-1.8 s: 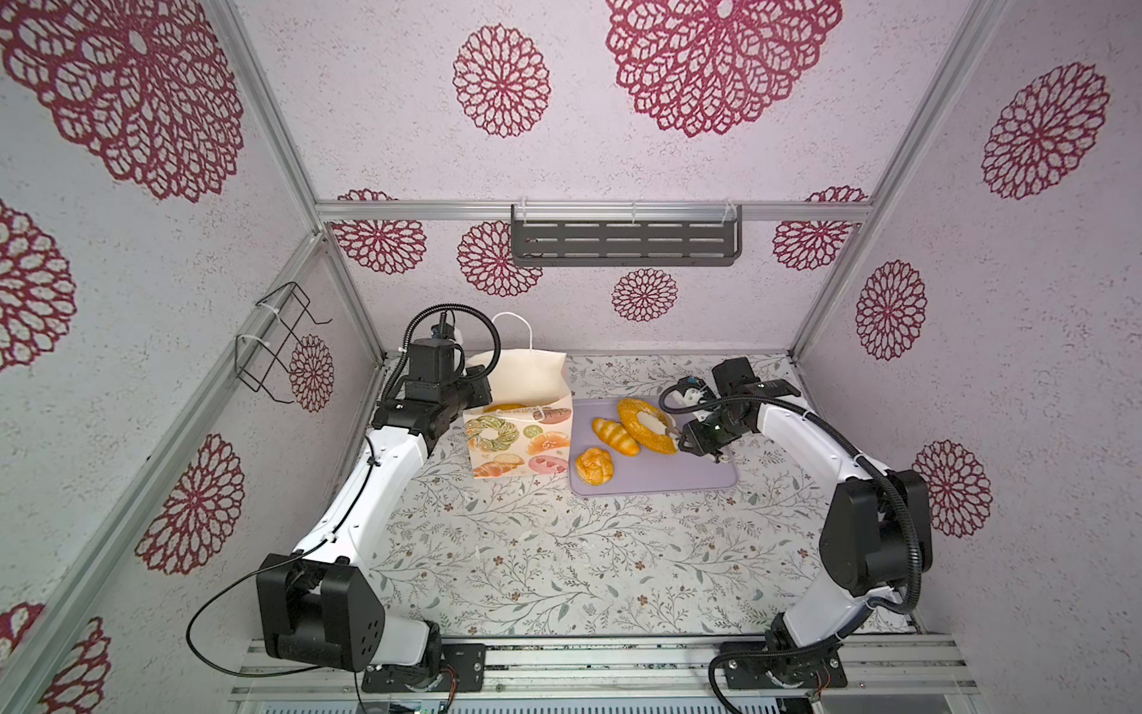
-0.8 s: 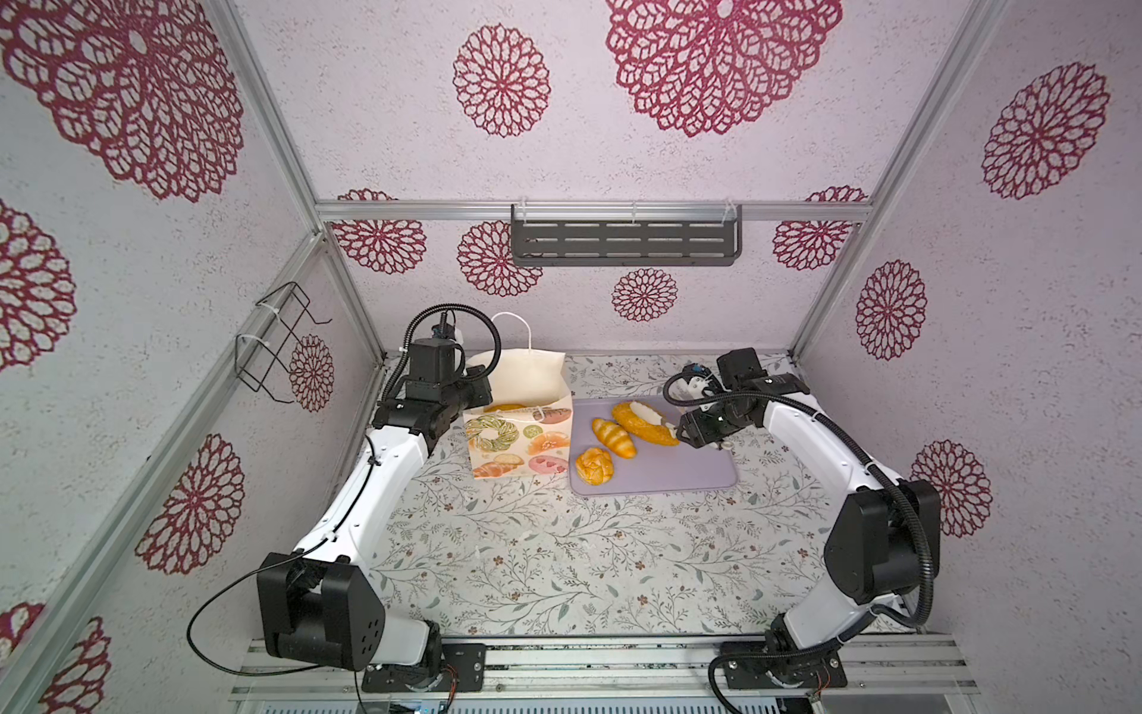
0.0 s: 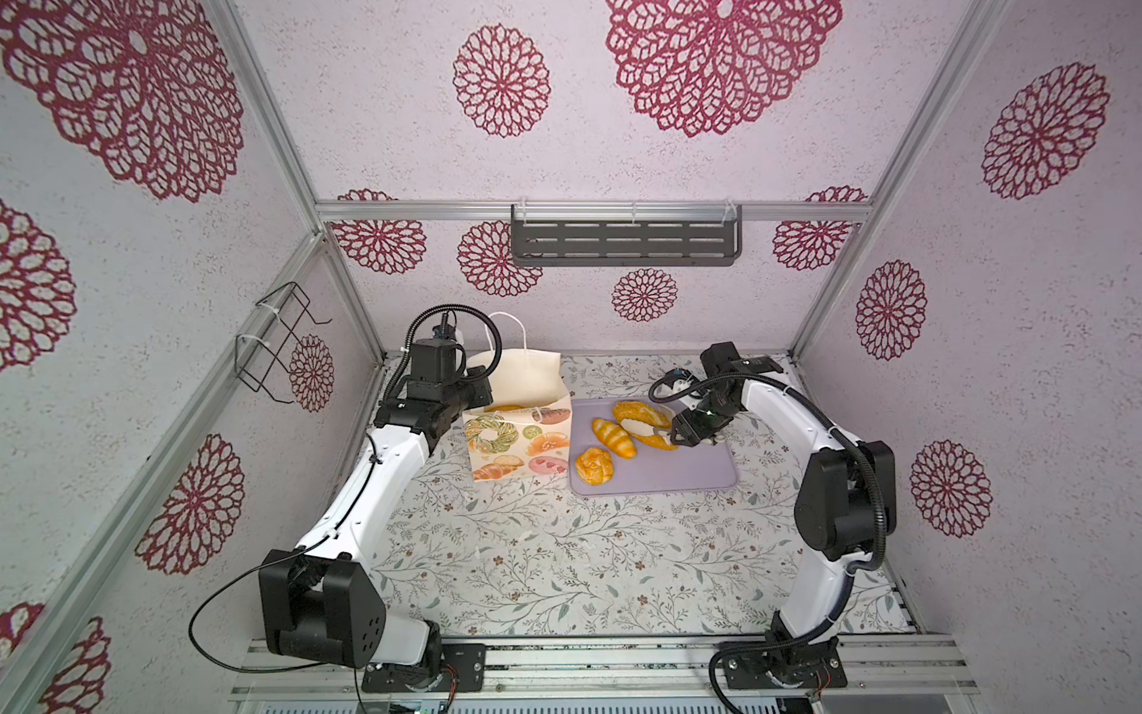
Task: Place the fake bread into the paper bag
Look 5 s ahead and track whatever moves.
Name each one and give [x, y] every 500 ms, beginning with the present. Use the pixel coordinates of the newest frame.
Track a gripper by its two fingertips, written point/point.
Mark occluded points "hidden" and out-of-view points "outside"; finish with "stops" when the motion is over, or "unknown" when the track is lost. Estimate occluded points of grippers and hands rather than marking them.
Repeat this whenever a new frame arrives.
large oval bread loaf: [644, 425] [644, 425] [644, 408] [644, 399] [648, 388] [653, 377] [652, 366] [631, 342] [605, 321] [576, 315] [546, 321]
robot's right gripper: [675, 441]/[693, 430] [676, 441]/[689, 433] [679, 432]/[692, 425] [677, 433]/[689, 428] [677, 426]/[689, 422] [679, 420]/[692, 417] [677, 414]/[689, 411] [660, 400]/[672, 397] [635, 380]/[646, 374] [615, 379]/[625, 373] [587, 382]/[596, 375]

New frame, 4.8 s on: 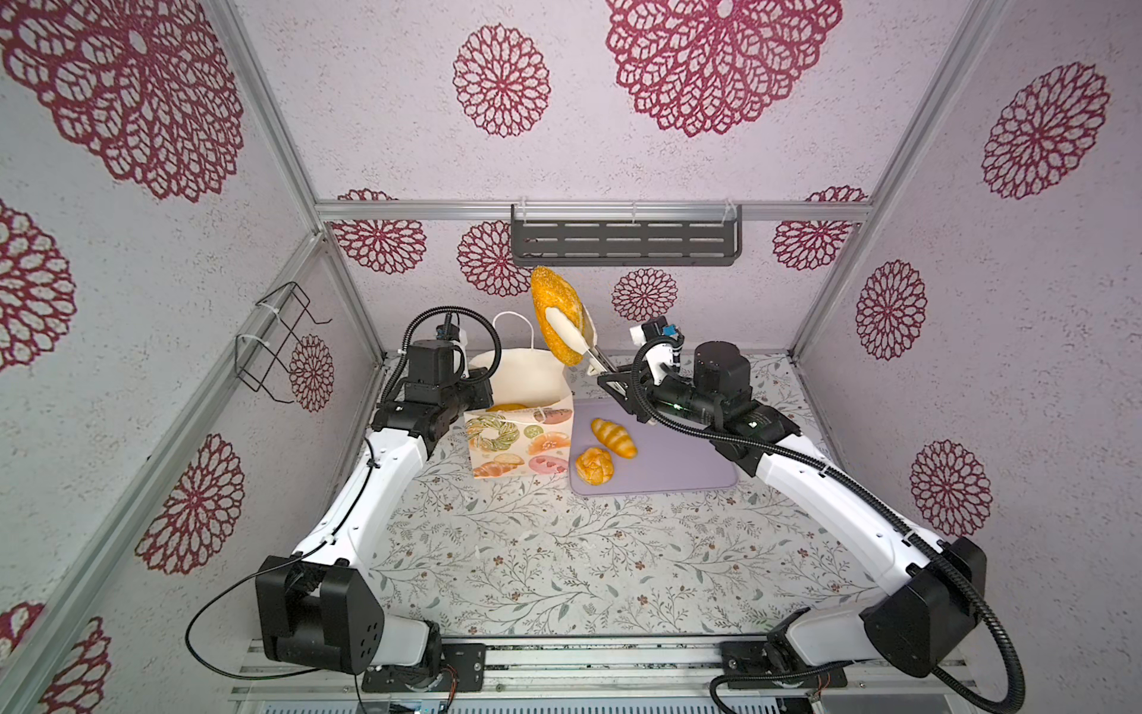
large oval bread loaf: [557, 316] [530, 328] [521, 341] [520, 351] [521, 373] [521, 404] stops
robot's right gripper: [599, 379]/[609, 372] [575, 388]/[584, 380] [565, 396]/[574, 389] [566, 406]/[577, 397] [567, 415]/[582, 401] [571, 410]/[586, 396] [579, 405]/[596, 391] [597, 396]/[618, 384] [624, 401]/[648, 394] [636, 432]/[659, 426] [640, 458]/[664, 451]

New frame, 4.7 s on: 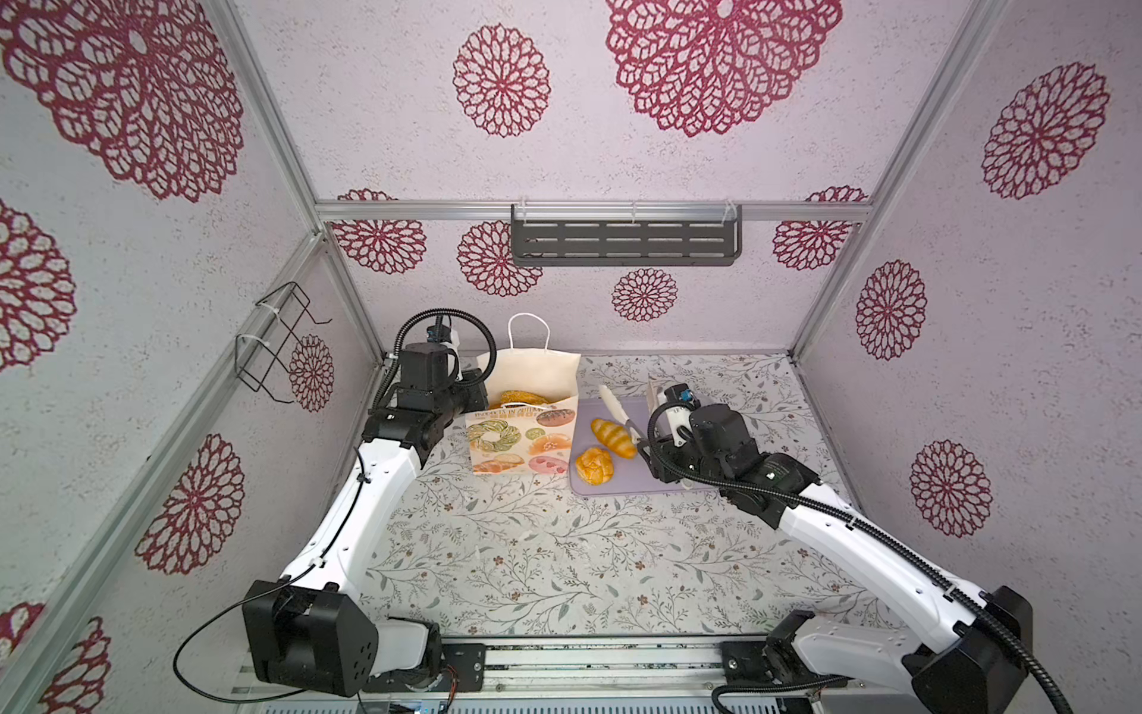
robot's right gripper: [639, 447]/[662, 441] [641, 469]/[664, 462] [639, 492]/[658, 484] [628, 503]/[646, 495] [623, 515]/[641, 506] [617, 517]/[634, 508] [615, 513]/[636, 502] [612, 511]/[633, 500] [614, 512]/[631, 502] [618, 509]/[632, 501] [623, 501]/[637, 492]

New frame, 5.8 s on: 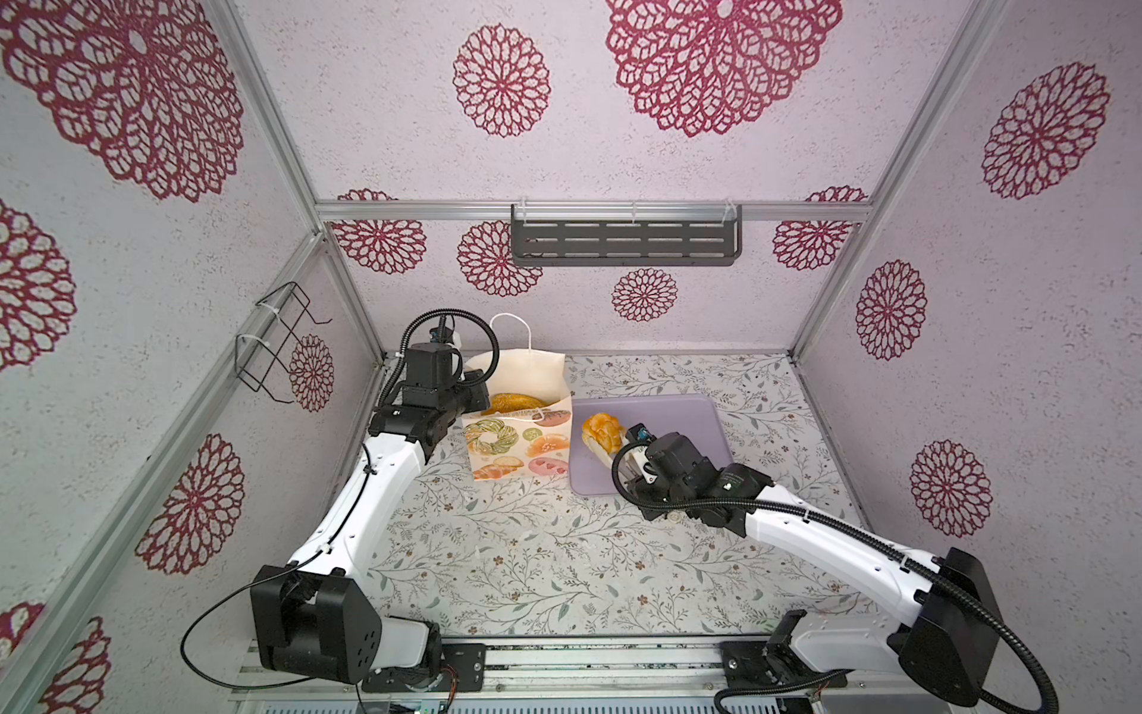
round knotted bun: [601, 432] [600, 411] [595, 385] [591, 368] [582, 354] [567, 353] [551, 355] [537, 357] [525, 372] [539, 391] [540, 392]
robot's right gripper: [629, 490]/[644, 482] [629, 472]/[643, 464] [627, 453]/[641, 444] [623, 438]/[638, 430] [615, 426]/[629, 417] [602, 421]/[616, 411] [588, 425]/[601, 416] [574, 423]/[587, 413] [559, 432]/[575, 420] [555, 429]/[574, 414] [560, 422]/[581, 407]

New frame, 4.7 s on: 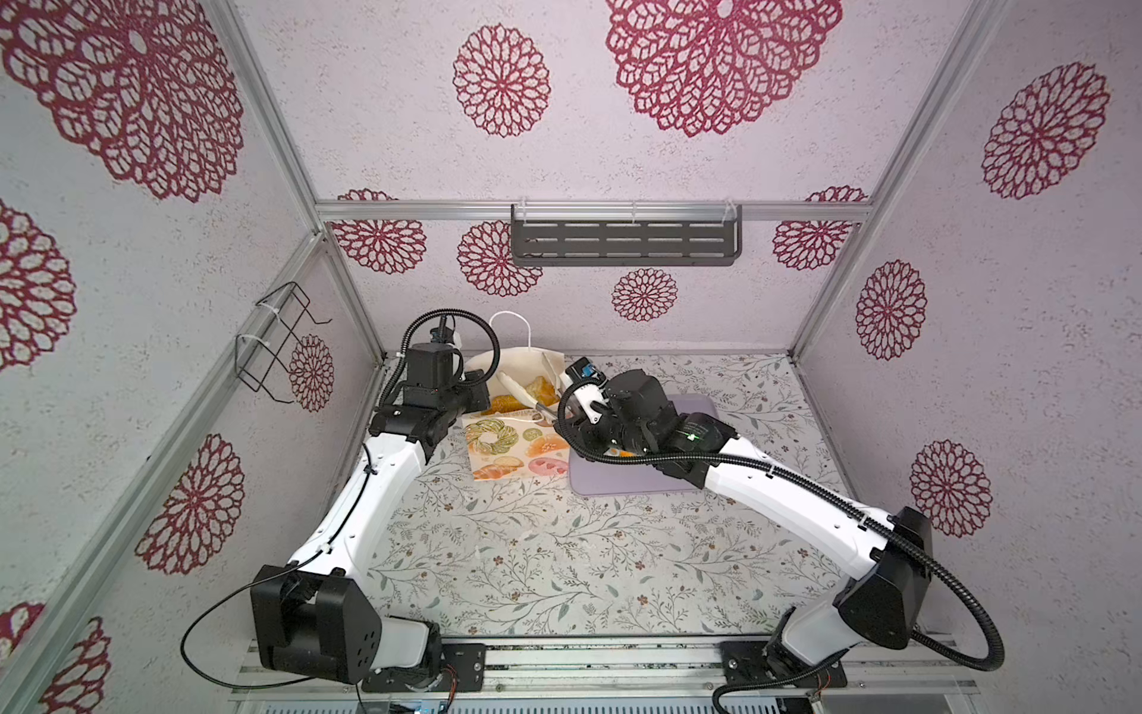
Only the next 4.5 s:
robot's right gripper: [556, 427]/[575, 413] [572, 415]/[593, 400] [594, 418]/[618, 403] [629, 421]/[654, 408] [652, 437]/[678, 423] [654, 453]/[678, 441] [650, 460]/[670, 450] [647, 466]/[667, 456] [643, 477]/[662, 468] [635, 472]/[652, 464]

